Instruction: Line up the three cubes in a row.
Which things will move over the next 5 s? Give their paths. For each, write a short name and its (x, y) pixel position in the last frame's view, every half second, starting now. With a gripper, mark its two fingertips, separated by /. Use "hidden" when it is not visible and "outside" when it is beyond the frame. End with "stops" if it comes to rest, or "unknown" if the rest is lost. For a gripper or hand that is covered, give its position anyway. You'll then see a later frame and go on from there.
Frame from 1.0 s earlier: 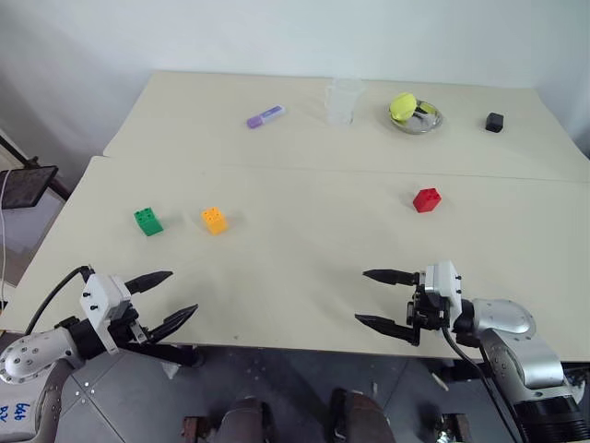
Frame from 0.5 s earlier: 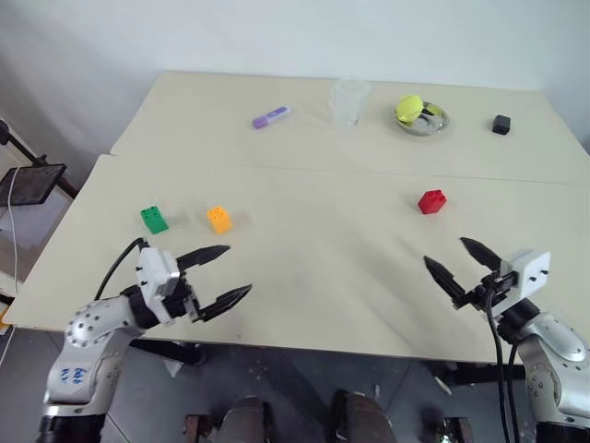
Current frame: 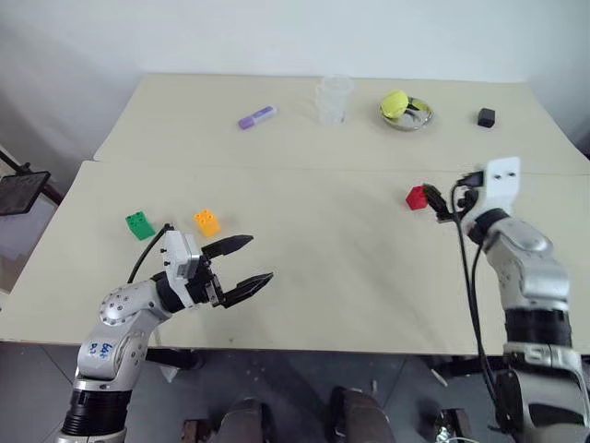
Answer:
red toy brick: (419, 197) (387, 214) (348, 236) (340, 269) (342, 268) (345, 269) (347, 269) (348, 269) (345, 269) stops
green toy brick: (140, 225) (138, 226) (136, 227) (136, 227) (140, 226) (146, 224) (148, 227) (150, 230) (261, 264) (291, 264) (288, 265)
left gripper: (254, 237)/(274, 273) (250, 242)/(270, 277) (245, 246)/(265, 281) (215, 251)/(241, 282) (131, 268)/(169, 280) (77, 279)/(119, 275) (103, 255)/(136, 257) (128, 230)/(154, 239) (261, 249)/(267, 270) (295, 250)/(295, 272) (180, 242)/(206, 270)
right gripper: (454, 185)/(423, 184) (394, 204)/(380, 214) (347, 225)/(339, 246) (339, 249)/(339, 279) (348, 235)/(349, 279) (362, 234)/(360, 282) (369, 238)/(365, 285) (376, 242)/(370, 288) (385, 254)/(379, 299) (392, 263)/(383, 309) (369, 241)/(361, 288)

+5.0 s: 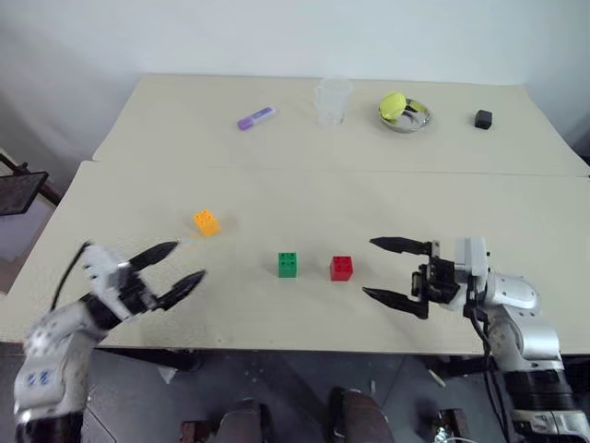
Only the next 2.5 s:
orange toy brick: (206, 222) (216, 220) (206, 221) (211, 241) (240, 257) (233, 259)
left gripper: (180, 242)/(206, 270) (139, 252)/(175, 265) (205, 201)/(227, 223) (214, 230)/(224, 246) (244, 245)/(249, 267) (222, 232)/(224, 267)
right gripper: (369, 241)/(361, 288) (355, 230)/(348, 279) (358, 234)/(348, 282) (367, 242)/(356, 288) (377, 250)/(365, 296) (379, 249)/(375, 297)

